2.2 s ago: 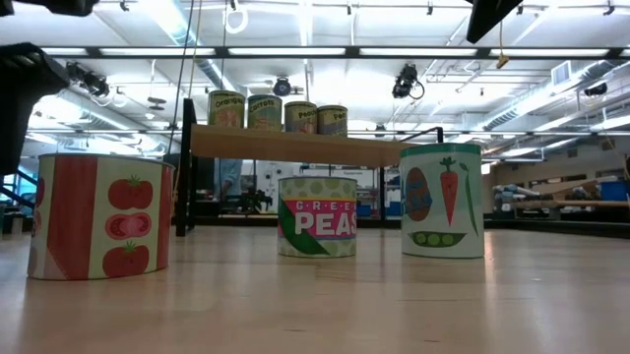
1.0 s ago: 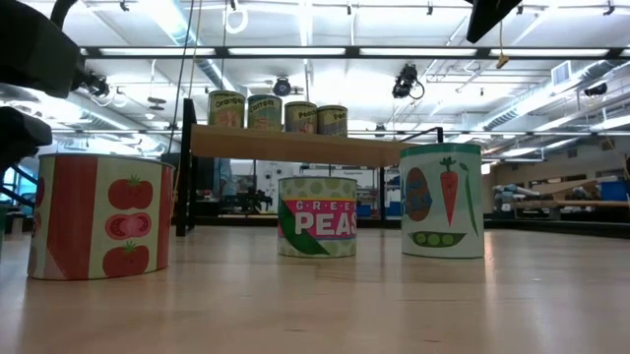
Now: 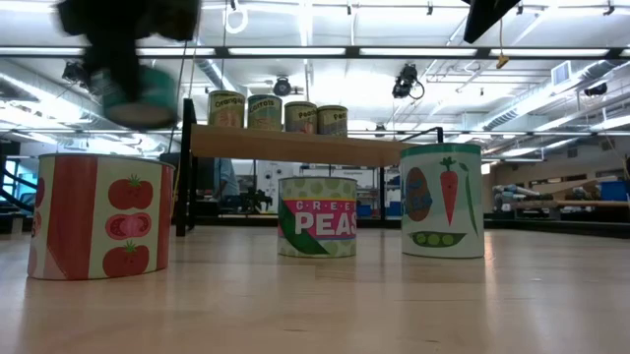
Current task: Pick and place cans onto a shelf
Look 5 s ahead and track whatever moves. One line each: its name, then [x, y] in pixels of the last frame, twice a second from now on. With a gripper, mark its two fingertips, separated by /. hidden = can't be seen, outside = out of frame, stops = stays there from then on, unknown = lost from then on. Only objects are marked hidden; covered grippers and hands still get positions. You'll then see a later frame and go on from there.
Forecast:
teal tuna can: [140, 98] [239, 86] [236, 113] [230, 120] [233, 122] [234, 123] [234, 123] [234, 123] [234, 123] [231, 121] [226, 118]
robot's left gripper: [133, 130]/[133, 103] [231, 106]/[247, 93] [231, 132]/[244, 130] [214, 134]/[234, 132] [219, 133]/[244, 130] [244, 102]/[266, 98] [251, 78]/[250, 64] [234, 80]/[231, 68] [239, 116]/[244, 109] [228, 122]/[232, 109] [230, 104]/[235, 87]
robot's right gripper: [499, 14]/[469, 42] [491, 12]/[463, 40] [489, 13]/[462, 40] [488, 13]/[461, 40] [488, 13]/[461, 40] [488, 11]/[461, 39] [497, 13]/[468, 42] outside/[454, 30] outside/[442, 21] stops

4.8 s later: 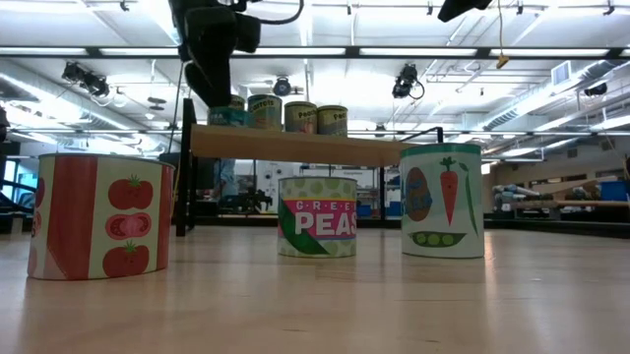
red striped tomato can: [101, 216] [101, 216] [101, 216] [101, 216] [101, 216] [101, 216] [100, 216] [94, 214] [85, 209] [234, 115] [257, 107]
robot's left gripper: [220, 121]/[225, 107] [245, 66]/[248, 40] [200, 35]/outside [156, 29]/outside [160, 103]/[114, 55] [141, 157]/[104, 133] [136, 183]/[107, 175] [124, 209]/[83, 207] [120, 217]/[88, 211] [232, 134]/[246, 109] [280, 101]/[298, 85]
robot's right gripper: outside/[442, 20] outside/[441, 19] outside/[438, 15] outside/[426, 4] outside/[427, 4] outside/[426, 3] outside outside outside outside outside

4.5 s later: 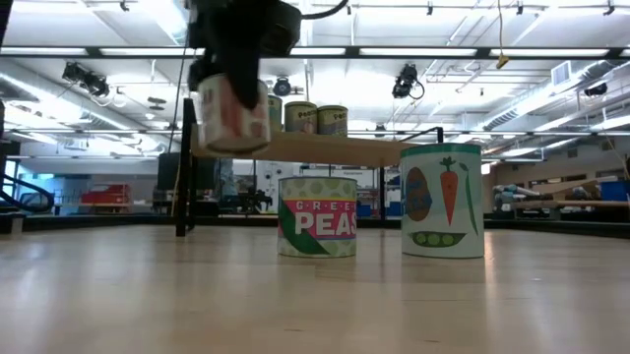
red striped tomato can: [234, 115] [257, 107] [281, 99] [277, 105] [272, 113] [277, 113] [273, 111] [269, 108] [278, 106] [295, 105] [292, 105]
robot's left gripper: [232, 134]/[246, 109] [280, 101]/[298, 85] [280, 108]/[295, 98] [275, 114]/[288, 105] [271, 126]/[281, 118] [275, 124]/[285, 115] [270, 119]/[279, 109] [266, 119]/[277, 107] [268, 118]/[278, 110] [294, 115]/[306, 106] [299, 114]/[318, 102]
robot's right gripper: outside outside outside/[409, 0] outside outside outside outside outside outside outside outside

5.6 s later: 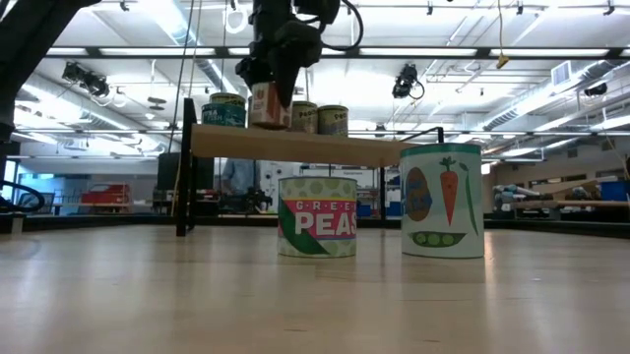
robot's left gripper: [265, 116]/[285, 108] [264, 116]/[282, 108] [262, 117]/[284, 107] [268, 109]/[291, 100] [286, 66]/[311, 51] [289, 56]/[316, 40] [293, 52]/[322, 33] [308, 10]/outside outside outside [179, 8]/outside
robot's right gripper: outside outside outside outside outside outside outside outside outside outside outside/[326, 15]

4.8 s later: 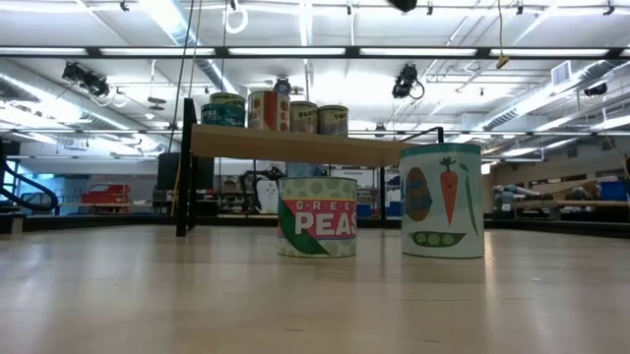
green peas can: [317, 217] [317, 217] [317, 217] [317, 217] [317, 217] [319, 215] [322, 187] [324, 127] [324, 95] [321, 105] [320, 116]
robot's left gripper: outside [159, 38]/outside [135, 69]/[142, 24] [133, 71]/[143, 27] [132, 73]/[142, 29] [131, 74]/[141, 31] [128, 77]/[138, 34] [128, 79]/[137, 37] [128, 79]/[138, 38] [138, 81]/[151, 44] [144, 84]/[159, 48]
robot's right gripper: outside outside/[317, 41] [293, 50]/[298, 86] [304, 159]/[301, 166] [305, 179]/[302, 185] [314, 226]/[308, 222] [331, 192]/[320, 193] [321, 105]/[319, 112] [323, 100]/[322, 105] [314, 108]/[314, 113] [312, 117]/[312, 121]

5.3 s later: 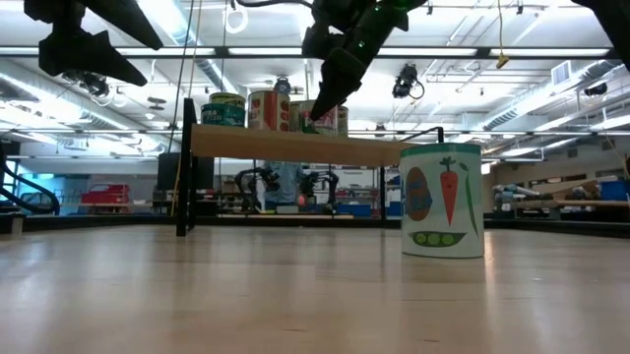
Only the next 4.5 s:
robot's right gripper: [311, 117]/[311, 121] [305, 99]/[306, 104] [282, 88]/[287, 87] [283, 102]/[289, 95] [304, 78]/[309, 79] [349, 88]/[347, 91] [342, 118]/[341, 119] [336, 130]/[331, 128] [332, 127]/[326, 125] [350, 100]/[344, 103]

